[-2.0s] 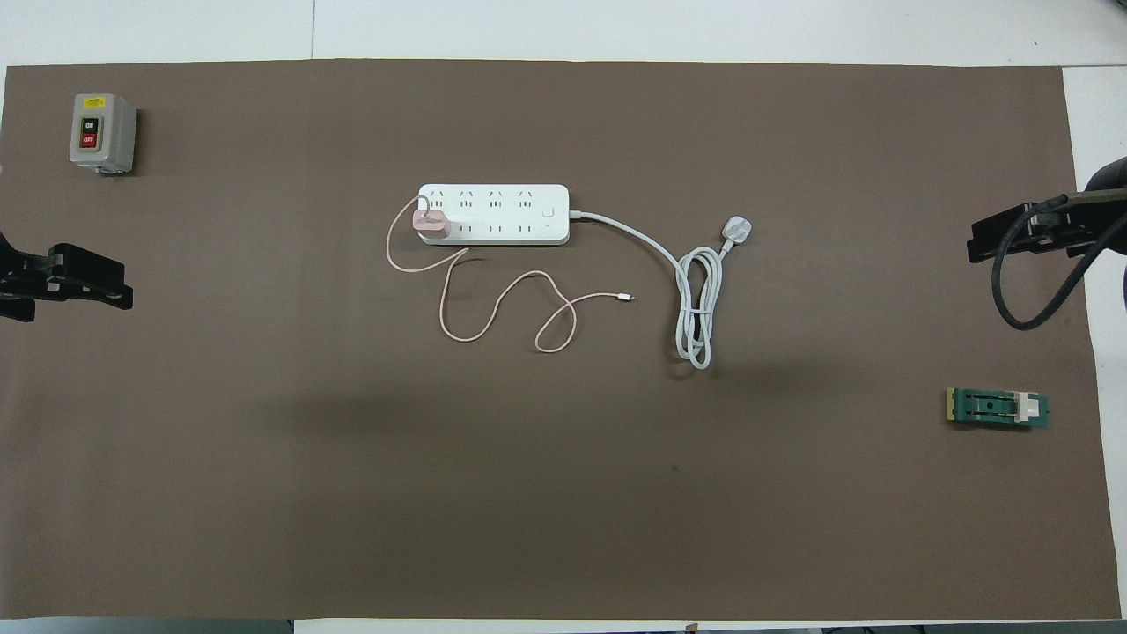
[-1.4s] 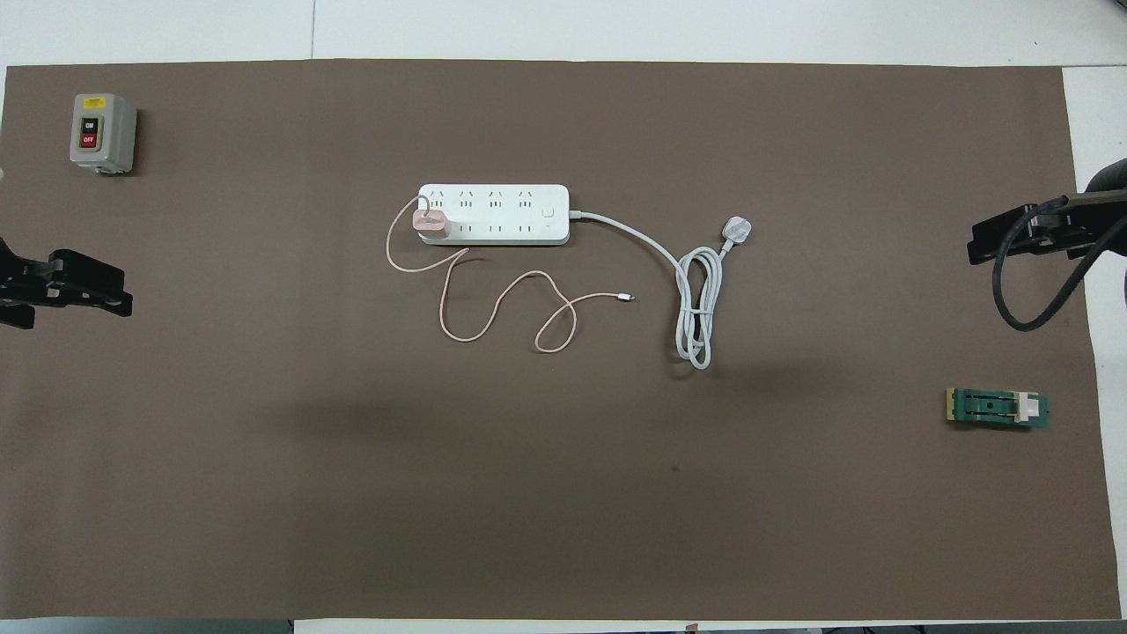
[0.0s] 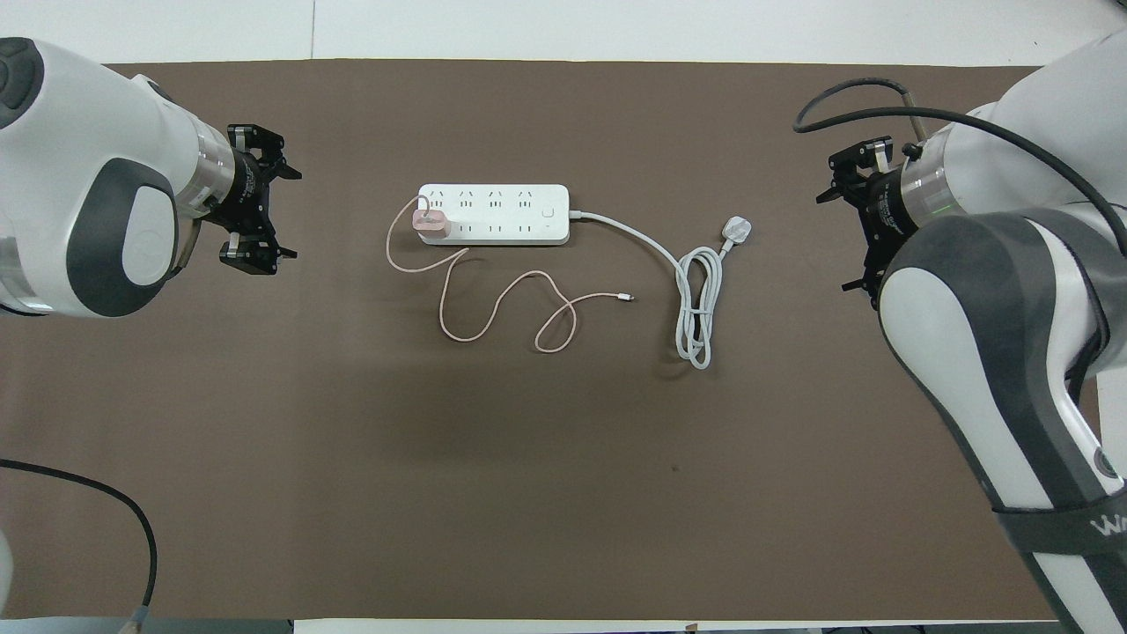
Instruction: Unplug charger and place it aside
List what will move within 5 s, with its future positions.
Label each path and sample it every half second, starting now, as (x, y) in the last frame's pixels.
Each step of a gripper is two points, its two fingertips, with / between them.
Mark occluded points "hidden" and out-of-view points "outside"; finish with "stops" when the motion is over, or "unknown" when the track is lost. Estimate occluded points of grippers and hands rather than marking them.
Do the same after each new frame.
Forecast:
robot's left gripper: (291, 177)/(288, 250) (344, 177)/(339, 243) (370, 157)/(371, 222) (392, 169)/(392, 232) (421, 184)/(423, 246) (424, 192)/(425, 252) (433, 195)/(433, 254) (433, 196)/(433, 253) (433, 196)/(434, 252) (437, 211)/(437, 240) (437, 214)/(437, 236)
robot's right gripper: (849, 281)/(824, 201) (738, 261)/(731, 185) (638, 243)/(635, 170) (566, 233)/(567, 168) (547, 223)/(547, 160) (538, 236)/(536, 176) (528, 248)/(523, 189) stops

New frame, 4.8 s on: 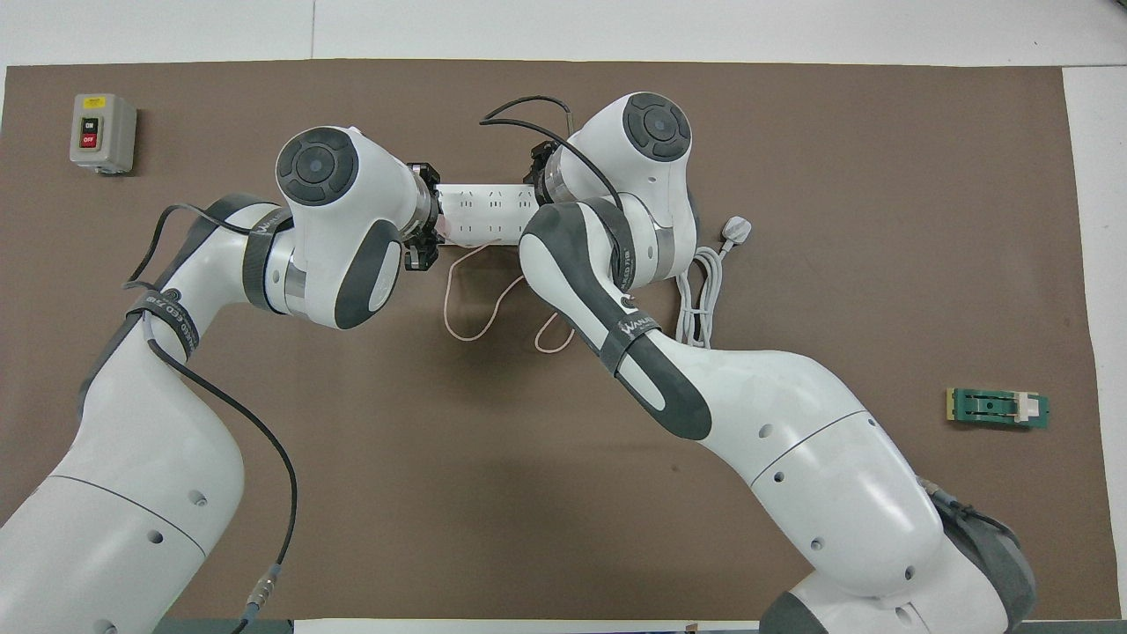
pink charger with cable: (430, 222) (430, 222) (430, 222) (430, 222) (430, 222) (433, 222) (382, 209) (236, 227) (169, 274) (151, 298) (159, 300)
robot's left gripper: (437, 214)/(437, 236) (438, 214)/(437, 236) (438, 214)/(437, 236) (438, 214)/(437, 237) (438, 214)/(437, 237) (437, 214)/(436, 236) (389, 194)/(389, 218) (249, 214)/(241, 240) (144, 272)/(124, 292) (175, 307)/(150, 314) (182, 310)/(158, 316)
robot's right gripper: (530, 242)/(528, 183) (532, 243)/(528, 184) (532, 244)/(529, 186) (531, 242)/(529, 187) (531, 242)/(529, 187) (531, 242)/(529, 187) (531, 242)/(529, 187) (528, 243)/(526, 185) (545, 227)/(541, 163) (661, 199)/(638, 129) (841, 189)/(780, 131)

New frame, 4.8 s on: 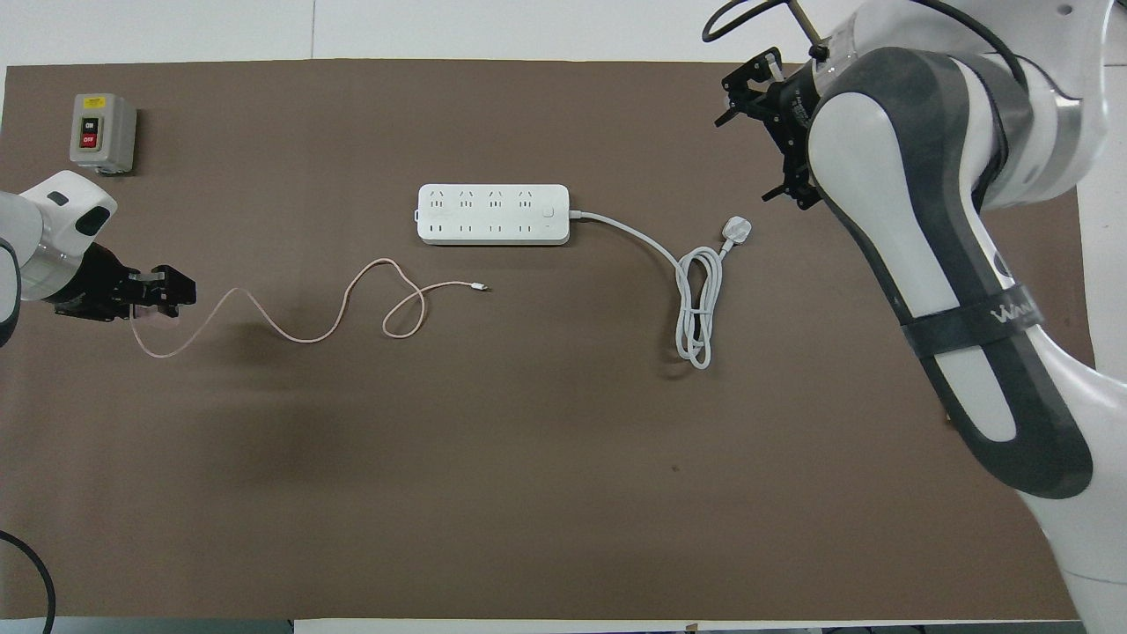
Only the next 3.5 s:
pink charger with cable: (158, 298) (163, 302) (203, 290) (231, 282) stops
robot's left gripper: (179, 311)/(154, 317) (190, 304)/(145, 314) (183, 285)/(115, 300) (151, 280)/(77, 296) (147, 313)/(67, 326) (142, 296)/(58, 307) (143, 287)/(59, 298) (143, 279)/(59, 290)
robot's right gripper: (770, 191)/(727, 124) (912, 179)/(834, 138) (976, 188)/(883, 164) (1018, 215)/(919, 195) (1016, 249)/(916, 234) (1032, 258)/(932, 256) (1049, 259)/(950, 255) (1048, 261)/(948, 256)

